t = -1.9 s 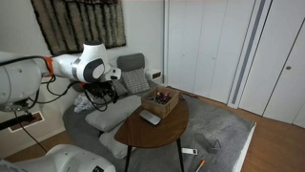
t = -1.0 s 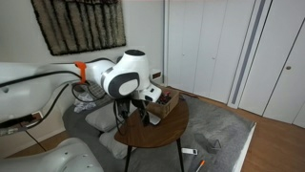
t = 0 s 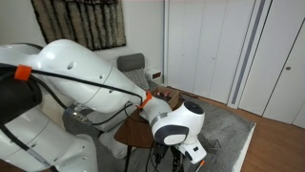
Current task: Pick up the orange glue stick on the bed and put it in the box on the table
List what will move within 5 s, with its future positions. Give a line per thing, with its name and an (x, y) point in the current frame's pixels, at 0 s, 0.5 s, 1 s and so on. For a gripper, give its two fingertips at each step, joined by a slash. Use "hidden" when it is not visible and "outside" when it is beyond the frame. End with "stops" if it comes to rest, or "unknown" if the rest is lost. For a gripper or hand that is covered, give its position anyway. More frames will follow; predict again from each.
gripper: outside/(175, 158) outside/(181, 165) outside outside outside outside outside outside outside outside outside

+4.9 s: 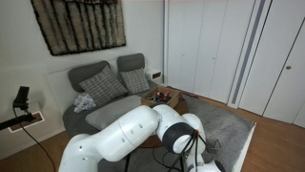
gripper: outside outside outside outside outside outside outside outside outside (303, 147)/(300, 138) (246, 88)/(241, 84)

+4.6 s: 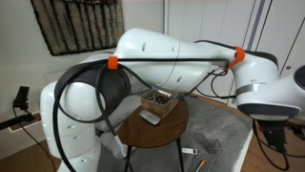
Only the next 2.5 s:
glue stick with orange cap: hidden hidden (171, 72) (171, 79) (170, 83) (163, 85)
gripper: (292, 131)/(287, 124) (236, 81)/(231, 78) (188, 65)/(184, 64) (175, 78)/(171, 76) (176, 80)/(172, 79) (164, 82)/(161, 81)

